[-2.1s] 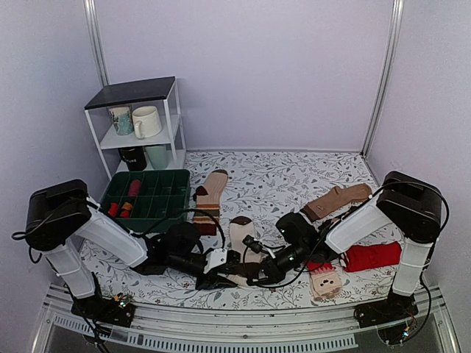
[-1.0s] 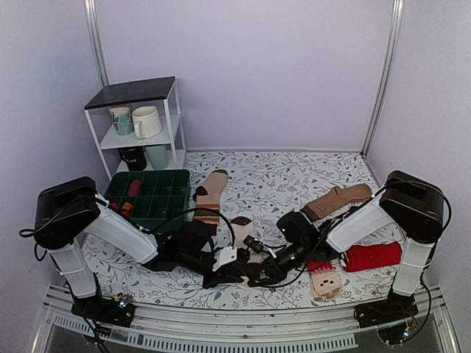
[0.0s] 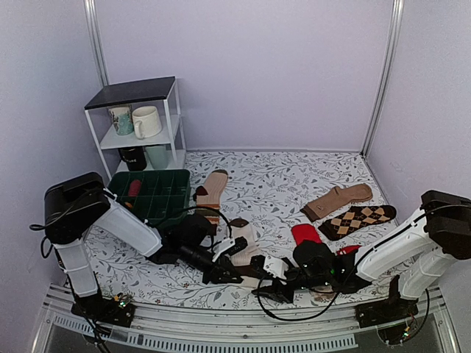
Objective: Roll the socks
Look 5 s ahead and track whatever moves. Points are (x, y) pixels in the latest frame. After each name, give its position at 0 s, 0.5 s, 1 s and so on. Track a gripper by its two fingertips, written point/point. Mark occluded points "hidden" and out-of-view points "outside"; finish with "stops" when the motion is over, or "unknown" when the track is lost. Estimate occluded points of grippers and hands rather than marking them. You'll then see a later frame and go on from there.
robot's left gripper: (239, 279)/(239, 280) (239, 279)/(239, 280) (233, 276)/(233, 280) (229, 266)/(228, 281) (236, 270)/(235, 286) (237, 277)/(237, 286) (239, 281)/(239, 282) (235, 279)/(235, 280) (236, 279)/(236, 280) (235, 279)/(235, 280) (229, 273)/(231, 280)
robot's right gripper: (252, 292)/(255, 277) (248, 295)/(252, 280) (247, 285)/(248, 283) (249, 283)/(250, 282) (250, 283)/(251, 282) (250, 283)/(251, 283) (250, 283)/(253, 281) (261, 284)/(265, 272) (247, 288)/(250, 272) (246, 291)/(248, 276) (245, 283)/(246, 280)

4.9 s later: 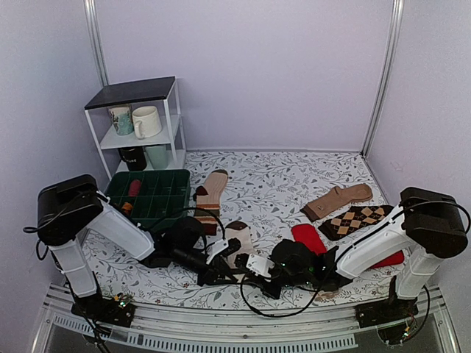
robot's left gripper: (234, 276)/(235, 280) (225, 260)/(226, 272) (228, 273)/(228, 286) (227, 274)/(227, 287) (227, 272)/(228, 285) (229, 274)/(229, 286) (229, 275)/(230, 287) (225, 274)/(227, 286) (226, 280)/(227, 282) stops

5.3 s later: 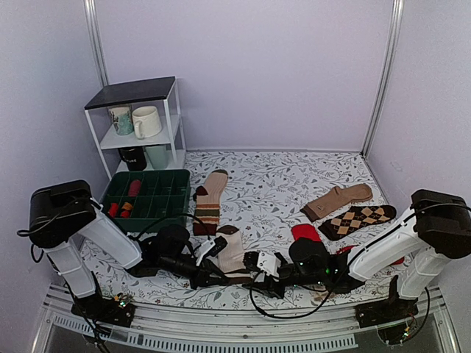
robot's left gripper: (226, 281)/(226, 281) (226, 281)/(226, 281) (226, 280)/(226, 281) (209, 267)/(212, 276) (216, 269)/(219, 283) (225, 272)/(228, 286) (227, 274)/(230, 287) (229, 280)/(230, 284) (225, 282)/(226, 285) stops
robot's right gripper: (243, 285)/(247, 269) (238, 290)/(241, 274) (235, 281)/(236, 277) (235, 278)/(236, 277) (237, 278)/(238, 277) (238, 280)/(239, 280) (239, 282)/(240, 282) (239, 283)/(241, 282) (254, 279)/(258, 268) (241, 288)/(241, 270) (241, 296)/(240, 280)

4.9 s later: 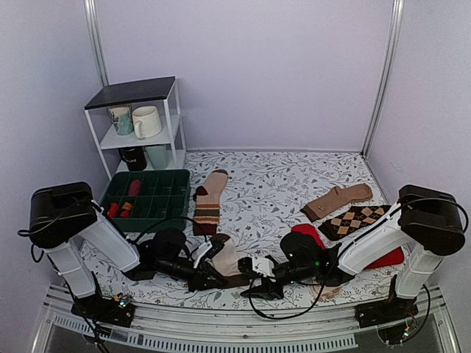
robot's left gripper: (224, 282)/(225, 283) (224, 282)/(225, 284) (224, 282)/(225, 284) (224, 282)/(225, 284) (224, 282)/(225, 284) (216, 276)/(218, 281) (203, 261)/(206, 274) (219, 270)/(222, 285) (223, 274)/(225, 287) (225, 276)/(228, 286) (228, 280)/(228, 281)
robot's right gripper: (241, 294)/(241, 278) (237, 292)/(238, 277) (239, 289)/(241, 273) (237, 285)/(239, 267) (235, 288)/(237, 273) (233, 284)/(234, 280) (233, 281)/(234, 279) (235, 280)/(236, 279) stops

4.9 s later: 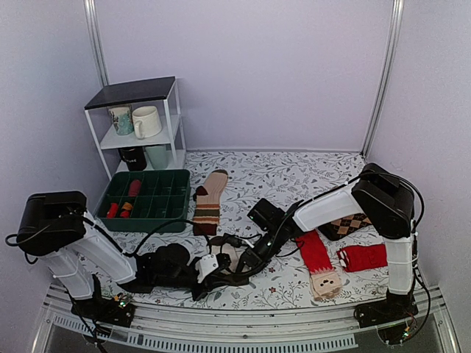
cream sock with brown toe and cuff: (226, 263) (225, 263) (224, 263) (224, 263) (223, 263) (222, 262) (220, 263) (219, 265) (219, 266) (217, 267) (215, 268)
robot's left gripper: (228, 280)/(228, 281) (224, 279)/(225, 281) (222, 280)/(223, 281) (222, 280)/(223, 281) (222, 280)/(223, 281) (222, 279)/(223, 281) (207, 267)/(211, 276) (209, 273)/(213, 285) (213, 274)/(217, 287) (218, 281)/(218, 283) (212, 282)/(213, 284)
robot's right gripper: (237, 281)/(239, 280) (240, 278)/(244, 270) (238, 283)/(238, 265) (236, 288)/(235, 272) (232, 283)/(233, 272) (233, 281)/(234, 274) (225, 279)/(225, 276) (229, 278)/(230, 277) (229, 279)/(230, 277) (230, 279)/(233, 277) (243, 280)/(244, 270)

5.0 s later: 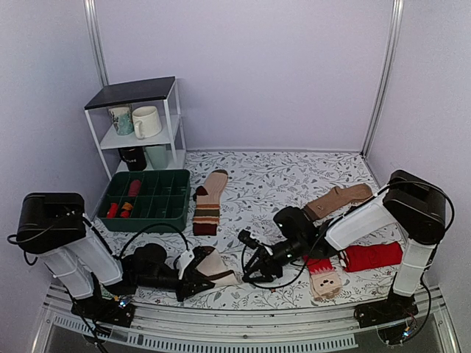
robot's left gripper: (212, 282)/(213, 284) (213, 283)/(213, 285) (213, 284)/(213, 285) (213, 284)/(213, 285) (212, 282)/(213, 287) (204, 264)/(209, 276) (207, 272)/(213, 287) (212, 277)/(217, 291) (218, 284)/(218, 286) (212, 287)/(212, 288) (211, 287)/(212, 288)
robot's right gripper: (243, 280)/(244, 270) (232, 283)/(230, 266) (229, 287)/(226, 272) (228, 288)/(226, 274) (223, 279)/(222, 275) (223, 279)/(223, 276) (228, 282)/(229, 280) (228, 283)/(229, 281) (227, 285)/(231, 280) (246, 286)/(245, 272) (234, 287)/(229, 267)

